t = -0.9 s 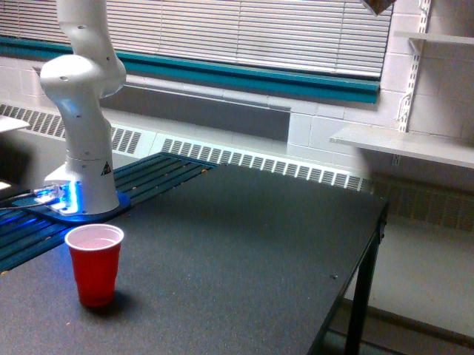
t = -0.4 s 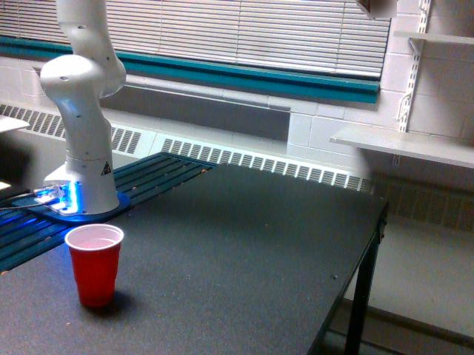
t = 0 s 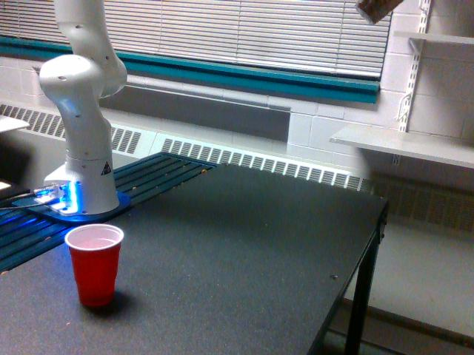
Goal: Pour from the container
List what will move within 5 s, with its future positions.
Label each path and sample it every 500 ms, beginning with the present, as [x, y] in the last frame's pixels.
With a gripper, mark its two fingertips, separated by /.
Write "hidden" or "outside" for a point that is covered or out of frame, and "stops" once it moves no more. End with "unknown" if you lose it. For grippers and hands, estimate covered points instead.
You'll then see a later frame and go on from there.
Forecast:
clear plastic container: [381, 2] [376, 9] [312, 27] [240, 57] [168, 88] [106, 114] [83, 124] [66, 139] [55, 154] [47, 162] [46, 168]
brown almonds: [379, 7] [367, 23] [304, 43] [230, 74] [156, 106] [92, 132] [69, 138] [54, 150] [44, 163] [38, 170] [37, 174]
gripper: outside [370, 17]/[370, 18] [309, 36]/[310, 37] [207, 61]/[210, 62] [132, 102]/[135, 103] [101, 128]/[104, 129] [76, 134]/[80, 134] [59, 147]/[63, 147] [50, 161]/[54, 161] [40, 168]/[44, 168] [40, 173]/[44, 173]

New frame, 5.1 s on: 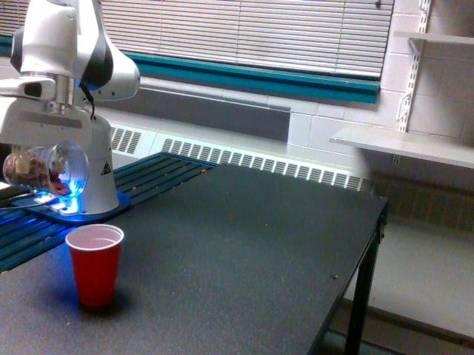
clear plastic container: [46, 169] [50, 174] [80, 192] [84, 195] [77, 195] [73, 194] [69, 194] [63, 192] [59, 190] [57, 187] [54, 184]
brown almonds: [37, 175] [43, 180] [82, 203] [84, 205] [74, 205] [69, 204] [65, 203] [60, 202] [57, 201] [57, 200] [76, 231]
gripper: [40, 174]/[44, 174] [46, 177]/[50, 177] [81, 198]/[84, 197] [82, 198]/[85, 198] [75, 198]/[78, 198] [68, 195]/[71, 195] [68, 194]/[71, 194] [60, 196]/[62, 196] [56, 193]/[59, 193] [54, 190]/[57, 190] [51, 187]/[53, 187]

